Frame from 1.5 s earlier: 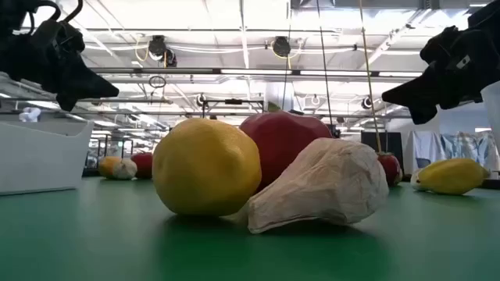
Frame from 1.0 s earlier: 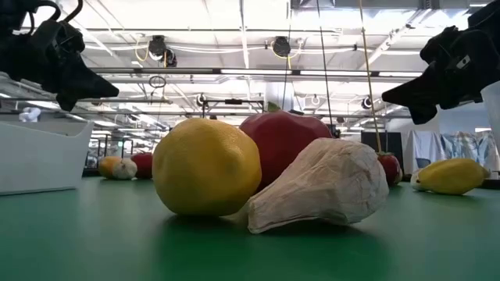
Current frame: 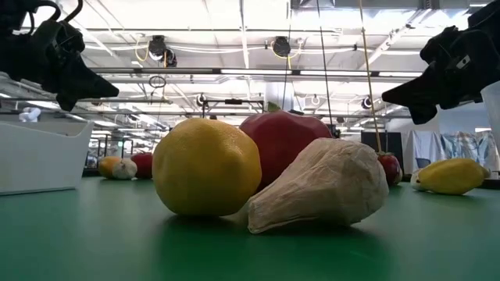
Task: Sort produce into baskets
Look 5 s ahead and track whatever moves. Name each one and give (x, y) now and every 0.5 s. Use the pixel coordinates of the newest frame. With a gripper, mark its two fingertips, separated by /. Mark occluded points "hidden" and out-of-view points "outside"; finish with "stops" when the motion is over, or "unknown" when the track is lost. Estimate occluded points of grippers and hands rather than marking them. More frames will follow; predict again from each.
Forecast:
robot's left gripper: (118, 93)/(118, 92) (118, 93)/(118, 92) (118, 93)/(118, 92) (119, 92)/(118, 91) (124, 74)/(124, 73) (132, 37)/(132, 31) outside (197, 1)/outside (197, 4)/outside (192, 12)/outside (192, 12)/outside
robot's right gripper: (382, 98)/(382, 98) (382, 98)/(382, 98) (382, 98)/(382, 98) (378, 68)/(378, 68) (362, 23)/(362, 25) (338, 8)/(337, 15) (348, 35)/(349, 44) (365, 106)/(370, 107) (358, 127)/(370, 125) (370, 163)/(384, 159) (371, 174)/(385, 169)

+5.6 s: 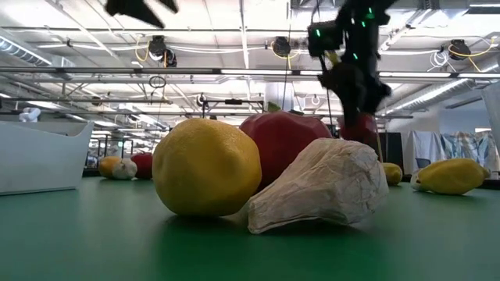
red tomato: (357, 129) (285, 101) (255, 110) hidden hidden hidden hidden hidden hidden hidden hidden
robot's left gripper: (164, 30)/(177, 14) (134, 49)/(147, 41) (125, 54)/(134, 47) (127, 57)/(134, 49) (131, 57)/(138, 48) (133, 65)/(142, 59) (133, 114)/(144, 112) (143, 141)/(156, 140) (144, 137)/(157, 138) (139, 152)/(154, 154) (138, 168)/(152, 171)
robot's right gripper: (347, 125)/(361, 128) (268, 87)/(285, 98) (240, 120)/(257, 126) (247, 138)/(265, 143) (248, 138)/(268, 144) (247, 104)/(263, 116) (256, 32)/(264, 57) (274, 25)/(280, 49) stops

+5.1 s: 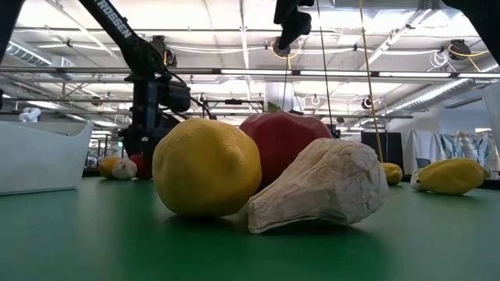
red tomato: (143, 166) (184, 136) (224, 105) hidden hidden hidden hidden hidden hidden hidden hidden
robot's left gripper: (136, 169)/(150, 172) (144, 163)/(155, 165) (221, 114)/(236, 104) (250, 139)/(268, 128) (248, 142)/(267, 134) (247, 140)/(270, 128) (219, 91)/(235, 80) (184, 63)/(187, 46) (171, 56)/(163, 29) (177, 54)/(168, 25) (178, 54)/(169, 25)
robot's right gripper: (277, 26)/(281, 50) (287, 9)/(291, 32) outside/(317, 8) outside outside outside outside outside outside/(254, 65) (281, 63)/(260, 113) (288, 88)/(264, 124)

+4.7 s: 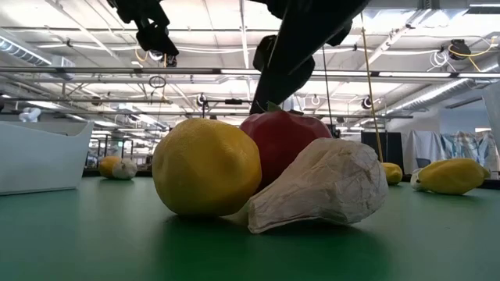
red tomato: (284, 155) (282, 157) (282, 157) (276, 107) (267, 78) hidden hidden hidden hidden hidden hidden
robot's left gripper: (177, 54)/(168, 25) (178, 54)/(169, 25) (180, 52)/(171, 23) (180, 53)/(170, 24) (180, 53)/(169, 25) (177, 62)/(182, 41) (178, 62)/(194, 43) (177, 63)/(194, 44) (174, 66)/(186, 49) (150, 80)/(151, 70) (143, 80)/(137, 67)
robot's right gripper: (278, 72)/(258, 115) (288, 134)/(264, 156) (276, 179)/(261, 187) (284, 137)/(273, 153) (245, 68)/(255, 76) (259, 117)/(271, 119) (258, 125)/(265, 124) (263, 128)/(270, 127) (274, 108)/(279, 114) (290, 85)/(305, 102) (291, 62)/(309, 79)

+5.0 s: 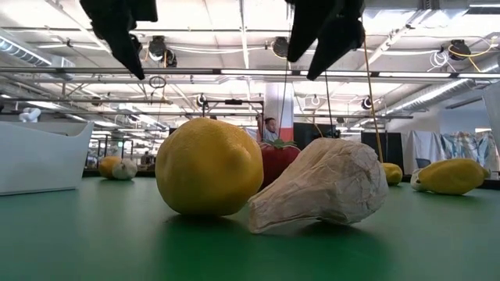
red tomato: (277, 166) (277, 166) (277, 166) (277, 166) (276, 166) (275, 166) (270, 131) (259, 96) (259, 108) (264, 126) hidden
robot's left gripper: (143, 80)/(137, 67) (145, 77)/(151, 56) (161, 65)/(170, 40) (166, 77)/(176, 57) (168, 84)/(177, 65) (169, 83)/(178, 64) (171, 82)/(180, 62) (171, 82)/(180, 62) (172, 80)/(186, 59) (175, 77)/(191, 56) (179, 73)/(195, 50)
robot's right gripper: (291, 62)/(309, 79) (298, 71)/(299, 79) (290, 99)/(283, 111) (280, 127)/(272, 133) (271, 154)/(265, 153) (274, 168)/(268, 164) (272, 155)/(270, 156) (235, 71)/(239, 75) (252, 115)/(261, 116) (255, 125)/(263, 125) (257, 126)/(267, 126)

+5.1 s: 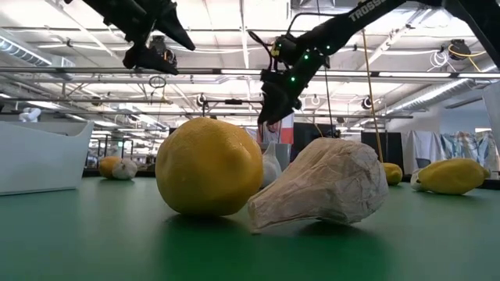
white garlic bulb: (266, 168) (266, 168) (266, 168) (266, 168) (266, 168) (266, 168) (266, 168) (266, 168) (266, 168) (267, 163) (269, 155)
robot's left gripper: (179, 73)/(195, 49) (178, 71)/(190, 46) (172, 74)/(174, 49) (212, 63)/(200, 36) (268, 67)/(275, 42) (272, 85)/(297, 62) (272, 100)/(294, 81) (284, 103)/(297, 88) (285, 132)/(295, 119) (285, 149)/(293, 142) (280, 152)/(285, 149)
robot's right gripper: (258, 122)/(268, 124) (263, 116)/(270, 119) (260, 68)/(263, 72) (288, 4)/(290, 12) outside outside outside outside outside stops

